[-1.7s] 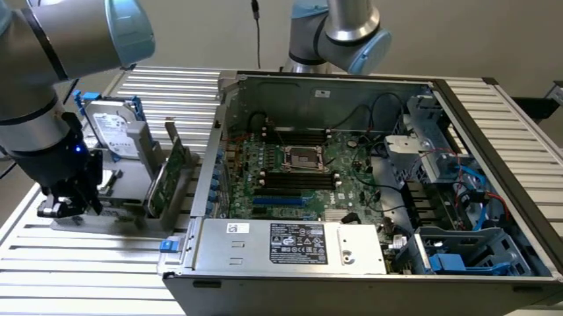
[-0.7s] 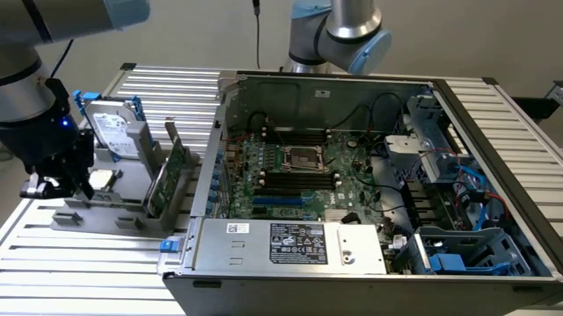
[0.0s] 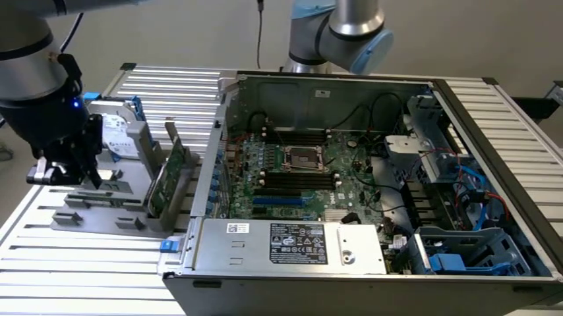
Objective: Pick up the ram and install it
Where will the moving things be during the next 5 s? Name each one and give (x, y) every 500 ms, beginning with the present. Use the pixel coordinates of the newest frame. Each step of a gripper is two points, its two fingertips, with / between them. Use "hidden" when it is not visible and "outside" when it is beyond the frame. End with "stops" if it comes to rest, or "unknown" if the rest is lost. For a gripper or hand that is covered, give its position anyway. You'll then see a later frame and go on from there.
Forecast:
green RAM stick: (83, 183) (93, 172) (103, 162) (115, 153) (127, 143) (141, 135) (157, 128) (174, 121) (190, 114) (209, 116) (229, 118)
gripper: (93, 185)/(92, 187) (102, 175)/(101, 177) (113, 166)/(111, 168) (124, 156)/(123, 158) (136, 146)/(135, 148) (150, 136)/(149, 138) (165, 126)/(164, 128) (181, 119)/(180, 121) (200, 117)/(199, 119) (218, 117)/(218, 119) (237, 119)/(237, 121)

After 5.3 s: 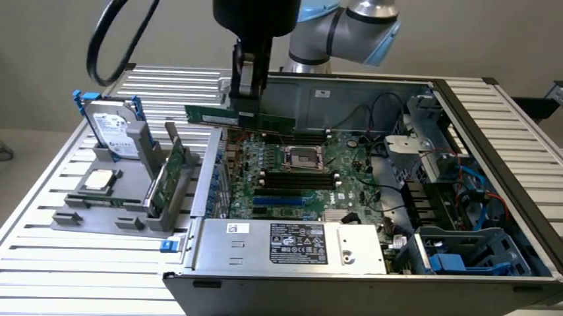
green RAM stick: (240, 119) (260, 122) (277, 124) (293, 126) (297, 126) (300, 126) (303, 126) (305, 124) stops
gripper: (249, 122)/(248, 124) (267, 124)/(267, 126) (284, 126)/(284, 128) (299, 127)/(300, 129) (304, 128)/(304, 129) (306, 128)/(306, 129) (308, 127)/(308, 128) (311, 125)/(311, 126) (314, 123)/(314, 124) stops

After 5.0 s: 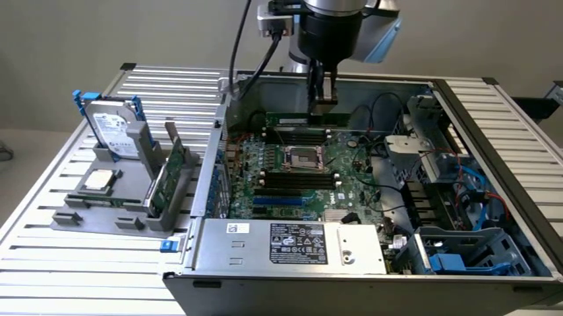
green RAM stick: (308, 121) (308, 122) (308, 122) (308, 122) (308, 123) (307, 128) (306, 133) (306, 138) (304, 143) (304, 145) (303, 150)
gripper: (313, 120)/(313, 122) (312, 121)/(312, 122) (312, 121)/(312, 122) (312, 121)/(312, 122) (312, 121)/(312, 122) (312, 126)/(312, 128) (311, 133)/(311, 135) (310, 139)/(311, 140) (310, 143)/(310, 144) (308, 146)/(308, 147) (308, 150)/(308, 151)

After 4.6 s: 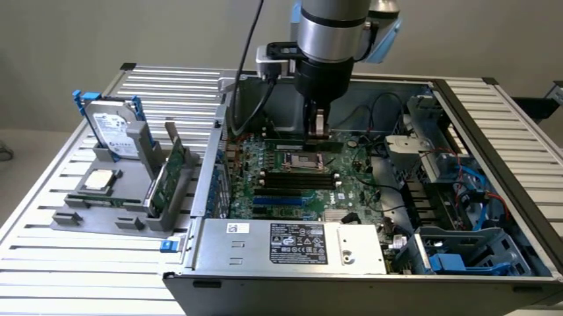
green RAM stick: (304, 146) (303, 151) (303, 155) (302, 159) (302, 163) (301, 167) (301, 171) (300, 175) stops
gripper: (308, 147)/(308, 148) (308, 151)/(308, 152) (307, 155)/(307, 156) (307, 159)/(307, 160) (306, 163)/(306, 164) (306, 166)/(306, 168) (305, 170)/(305, 172) (305, 174)/(305, 175) stops

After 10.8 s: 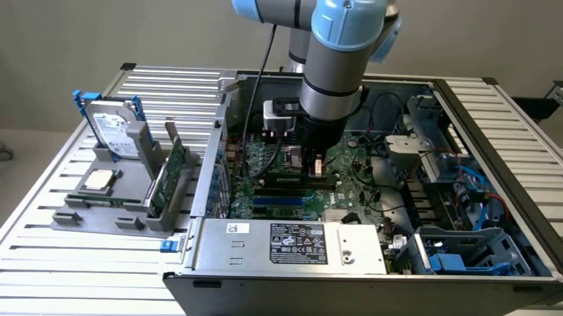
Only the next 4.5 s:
gripper: (305, 179)/(305, 181) (305, 179)/(305, 181) (305, 180)/(305, 181) (304, 175)/(305, 185) (304, 170)/(306, 183) (303, 166)/(305, 179) (302, 165)/(303, 174) (301, 167)/(301, 168) stops

